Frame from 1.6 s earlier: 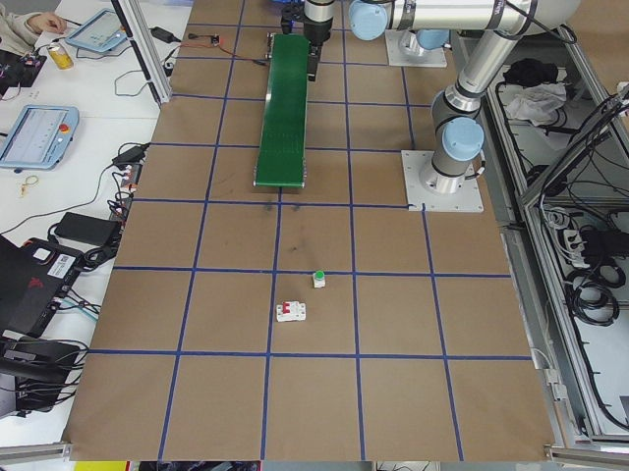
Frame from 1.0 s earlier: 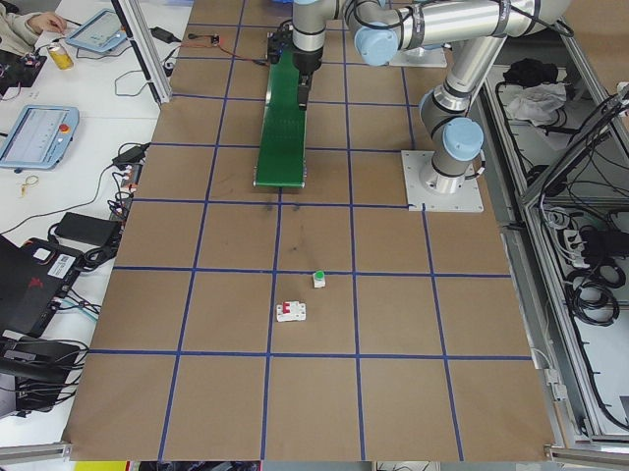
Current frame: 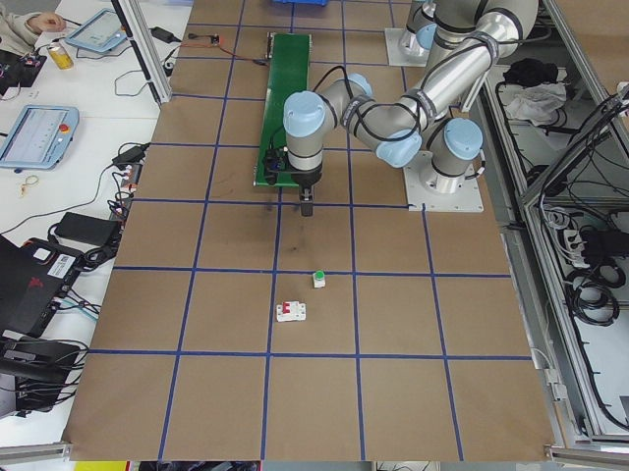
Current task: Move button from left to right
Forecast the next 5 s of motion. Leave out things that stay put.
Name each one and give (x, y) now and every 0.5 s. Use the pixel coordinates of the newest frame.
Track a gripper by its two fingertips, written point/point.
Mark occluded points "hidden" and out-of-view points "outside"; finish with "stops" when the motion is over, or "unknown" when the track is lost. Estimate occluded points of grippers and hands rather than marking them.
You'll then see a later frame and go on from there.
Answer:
white push button with green cap: (318, 279) (318, 279) (318, 279) (318, 279) (318, 279) (318, 279) (316, 273) (301, 230) (286, 186) (273, 152) (274, 158)
right gripper: (307, 215)/(307, 198) (313, 245)/(312, 227) (319, 275)/(318, 257) (320, 291)/(320, 272) (319, 295)/(318, 275) (318, 295)/(317, 278) (316, 285)/(316, 274) (301, 240)/(300, 230) (285, 195)/(285, 186) (272, 160)/(273, 151) (272, 166)/(273, 157)

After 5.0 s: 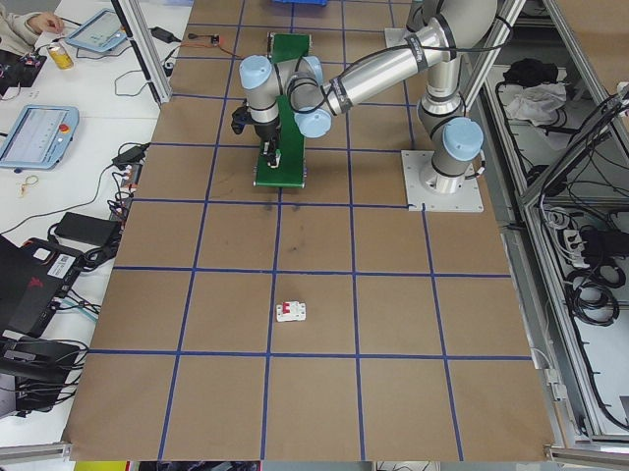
white push button with green cap: (274, 158) (275, 161) (276, 160) (277, 150) (278, 140) (279, 128) (280, 115) (281, 105) (282, 95) (283, 85) (284, 75)
right gripper: (272, 166)/(273, 157) (273, 169)/(274, 159) (277, 164)/(278, 153) (285, 139)/(286, 128) (293, 115)/(294, 102) (299, 104)/(300, 92) stops

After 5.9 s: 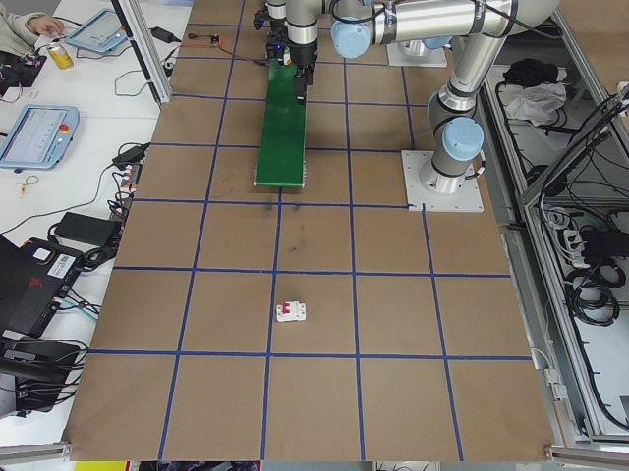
left gripper: (281, 64)/(282, 54) (281, 54)/(282, 45) (281, 47)/(282, 39) outside outside outside outside outside outside outside outside

